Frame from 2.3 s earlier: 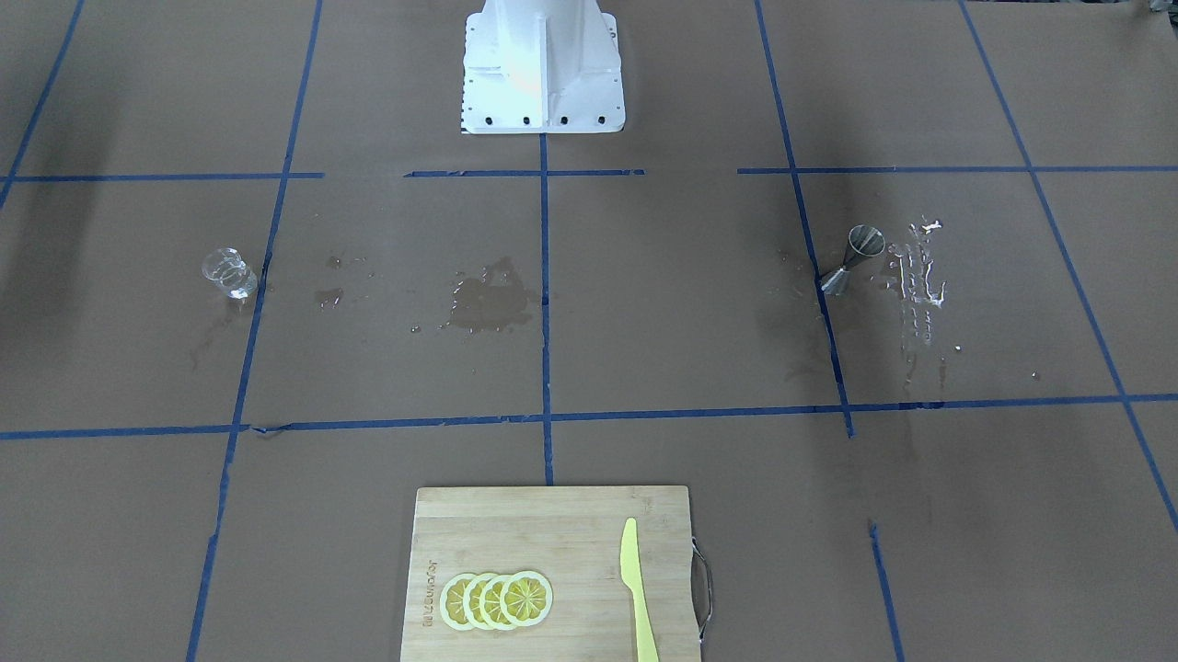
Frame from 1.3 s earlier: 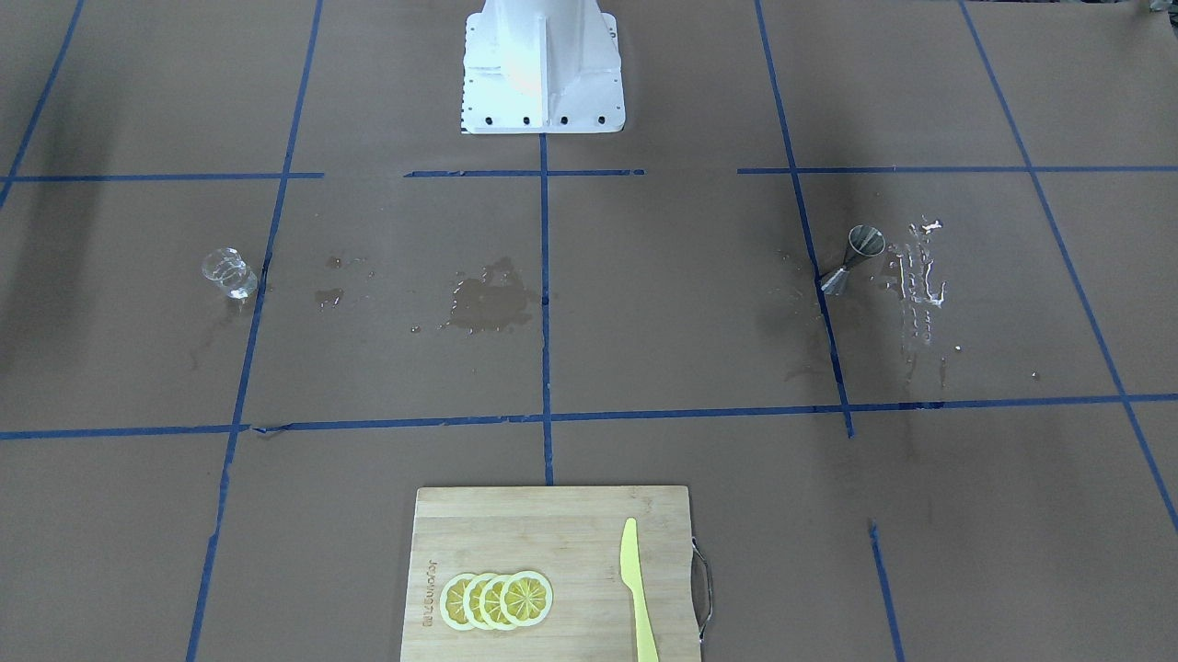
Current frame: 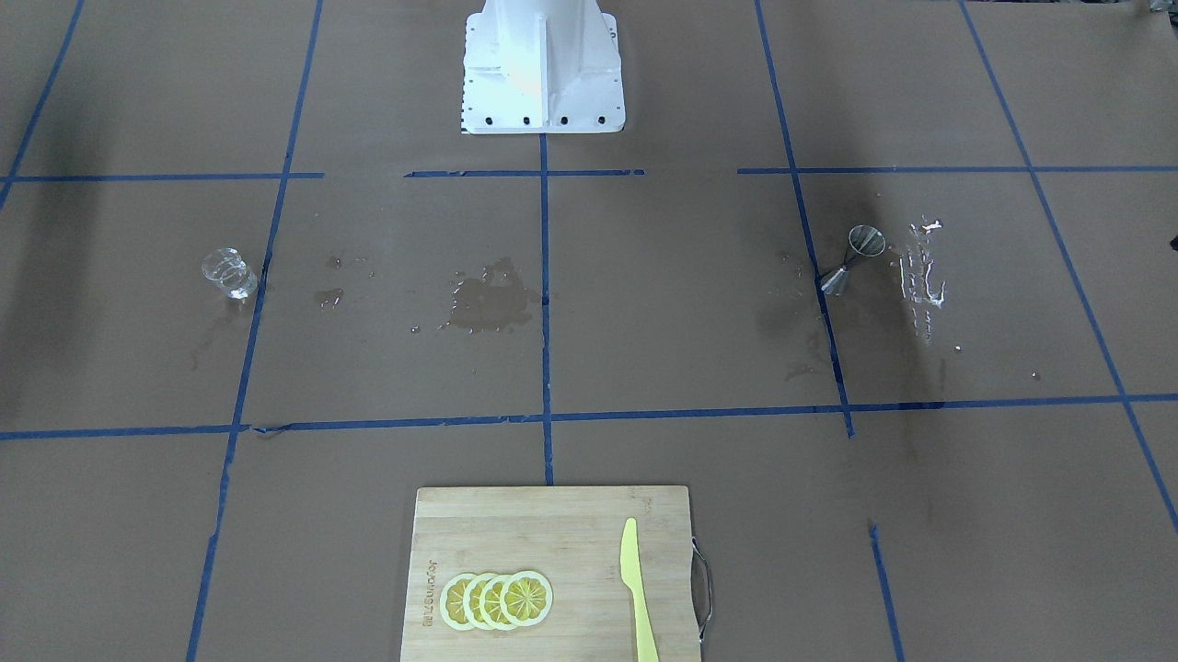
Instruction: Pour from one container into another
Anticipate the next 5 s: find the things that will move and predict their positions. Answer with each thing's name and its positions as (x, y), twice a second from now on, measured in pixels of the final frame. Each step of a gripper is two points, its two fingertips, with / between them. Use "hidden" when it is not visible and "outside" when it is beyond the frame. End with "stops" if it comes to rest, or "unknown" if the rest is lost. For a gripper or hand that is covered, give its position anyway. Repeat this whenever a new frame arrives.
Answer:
robot's left gripper: outside (1123, 307)/(1047, 268) (990, 302)/(919, 268) (948, 277)/(878, 253) (917, 263)/(851, 245) (897, 262)/(834, 247) (879, 266)/(819, 253) (867, 272)/(813, 261) (871, 274)/(817, 263) (868, 276)/(821, 266) (861, 278)/(828, 271)

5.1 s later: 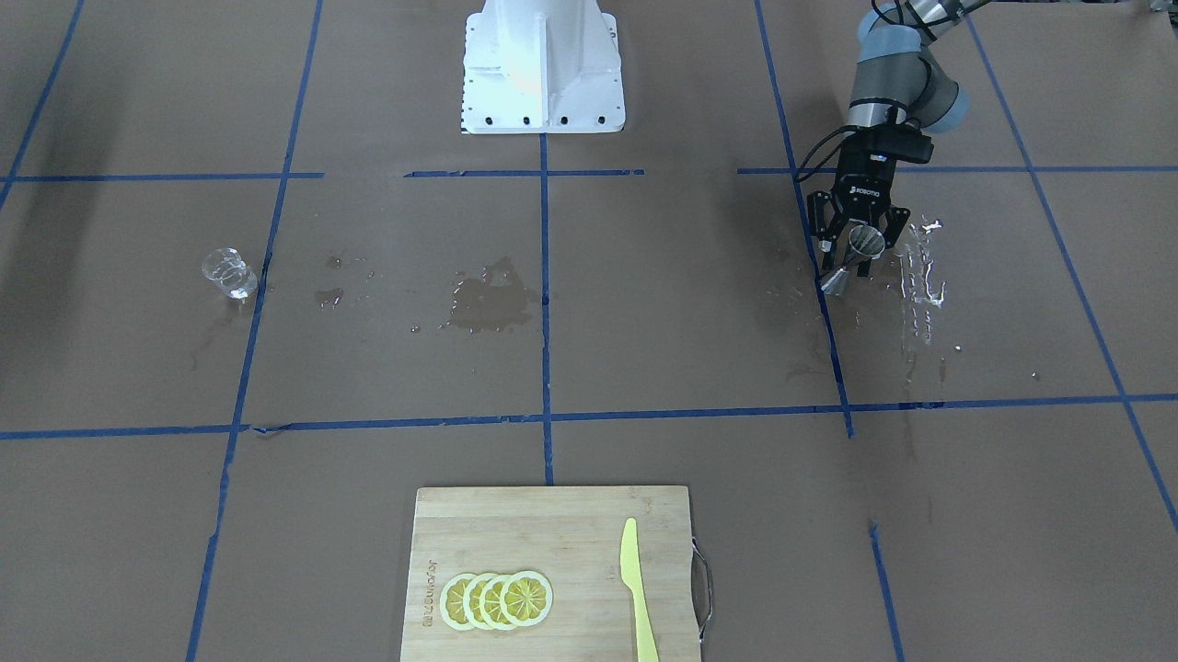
steel jigger: (852, 257) (856, 254) (859, 250) (854, 238) (821, 219) (753, 207) (671, 210) (579, 222) (566, 222) (558, 221) (550, 221)
robot's left gripper: (861, 278)/(828, 271) (858, 278)/(832, 273) (853, 274)/(840, 270) (856, 260)/(842, 255) (820, 244)/(807, 237) (753, 230)/(743, 221) (660, 222)/(654, 211) (573, 247)/(568, 235) (548, 254)/(544, 242) stops
robot's right gripper: outside outside outside outside outside outside outside outside outside (37, 217)/outside (142, 231)/(67, 222)

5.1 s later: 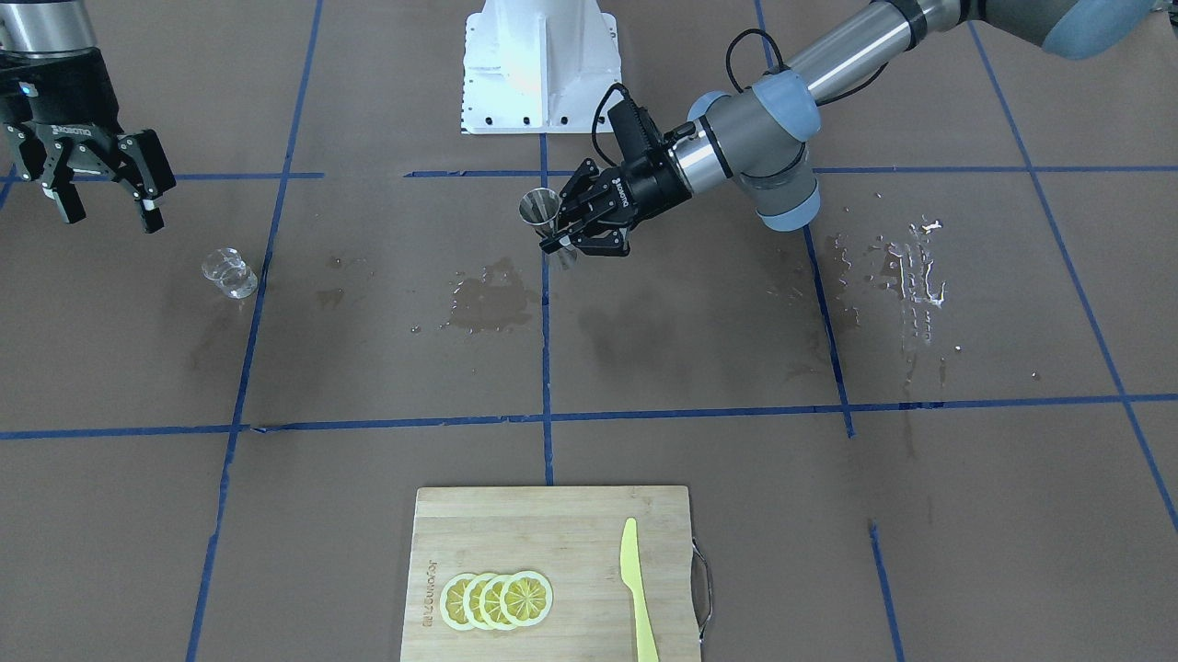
clear glass cup: (228, 274) (228, 274) (228, 274) (228, 274) (228, 274) (228, 274) (227, 273) (225, 273) (229, 267) (240, 252) (250, 238)
robot's right gripper: (153, 234)/(79, 224) (219, 246)/(144, 237) (240, 264)/(167, 258) (248, 270)/(178, 265) (258, 277)/(189, 273) (270, 292)/(204, 287) (258, 300)/(203, 294) (250, 302)/(206, 298) (247, 301)/(212, 298) (257, 286)/(220, 284) (275, 272)/(234, 271)

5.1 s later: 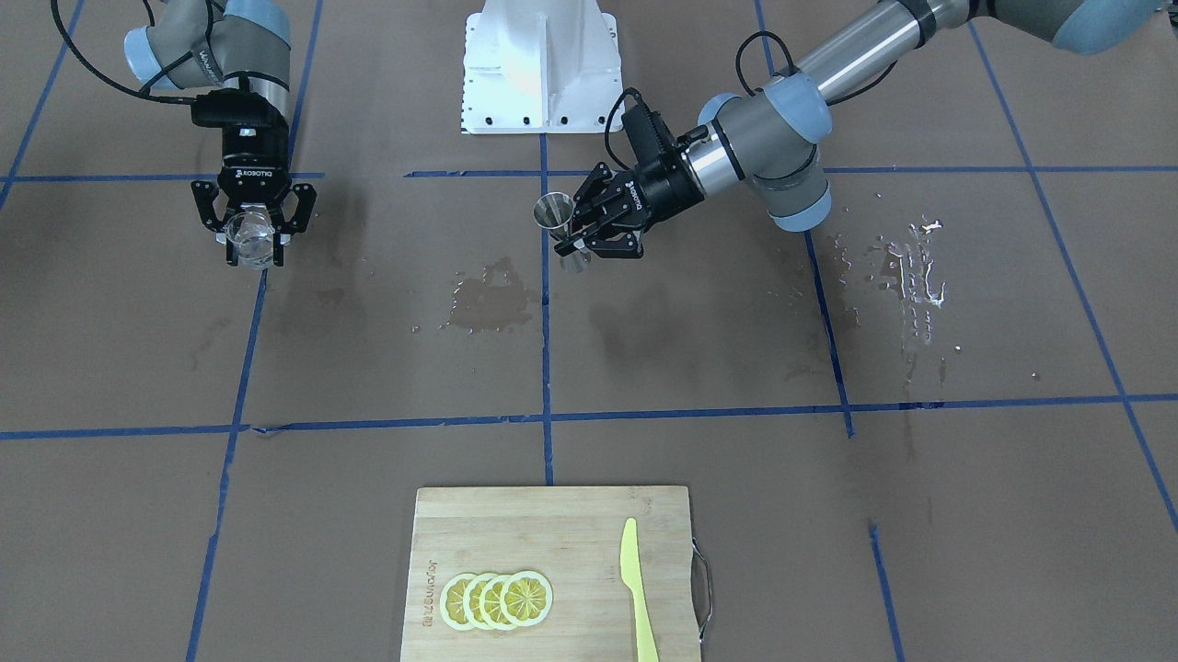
clear glass cup: (252, 235) (308, 233) (364, 231) (408, 225) (439, 215) (463, 205) (479, 195) (481, 191) (487, 187) stops
robot's right gripper: (278, 270)/(237, 269) (336, 261)/(292, 262) (398, 261)/(353, 263) (448, 263)/(403, 263) (470, 252)/(427, 252) (490, 240)/(448, 240) (503, 227)/(463, 225) (500, 226)/(463, 222) (508, 223)/(472, 217) (512, 220)/(480, 211) (506, 220)/(482, 207)

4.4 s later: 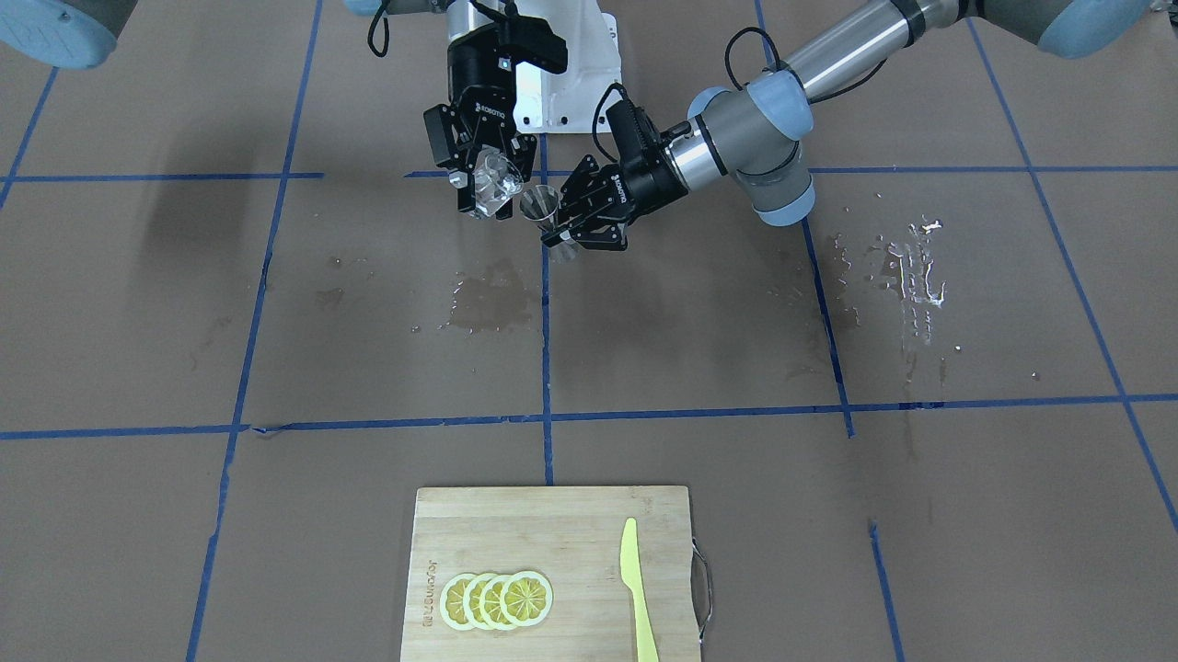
steel jigger: (548, 219) (548, 219) (547, 219) (547, 219) (547, 219) (547, 219) (548, 220) (553, 224) (584, 225) (658, 220) (732, 216)
clear glass cup: (493, 184) (495, 184) (496, 184) (497, 181) (495, 168) (493, 154) (465, 163) (431, 182) (410, 194) stops
robot's left gripper: (544, 242)/(541, 230) (543, 241)/(539, 229) (542, 241)/(539, 229) (542, 241)/(539, 229) (542, 241)/(539, 229) (542, 241)/(539, 229) (543, 242)/(540, 230) (546, 243)/(542, 231) (563, 253)/(559, 240) (622, 241)/(617, 229) (714, 239)/(708, 227)
robot's right gripper: (510, 221)/(477, 213) (507, 220)/(481, 208) (505, 219)/(486, 206) (501, 220)/(485, 206) (503, 206)/(484, 190) (505, 193)/(474, 182) (473, 206)/(433, 196) (434, 229)/(389, 222) (430, 235)/(383, 228) stops

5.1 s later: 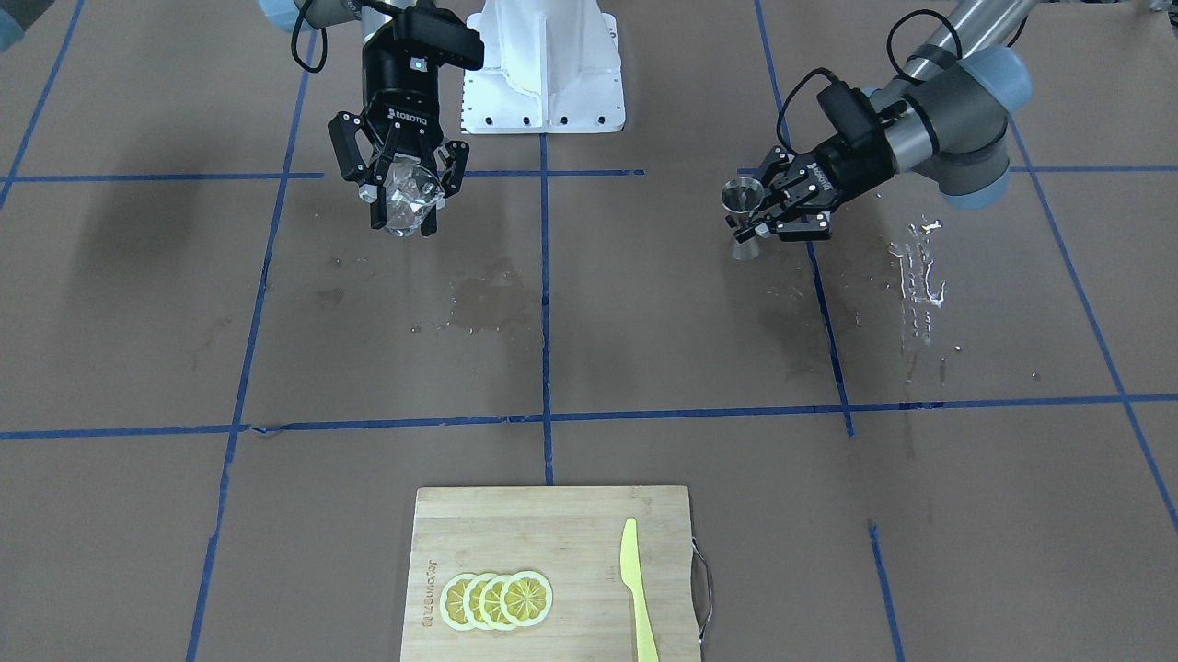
steel jigger: (744, 215) (793, 208) (842, 201) (891, 194) (901, 196) (907, 198) (912, 203) (893, 206) (868, 209) (855, 210) (854, 211)
robot's left gripper: (731, 238)/(725, 226) (820, 212)/(812, 201) (881, 216)/(870, 205) (885, 216)/(874, 205) (876, 216)/(865, 206) (892, 223)/(880, 215) (906, 229)/(893, 222) (892, 232)/(879, 226) (863, 235)/(850, 229) (841, 231)/(829, 224) (842, 233)/(831, 226)

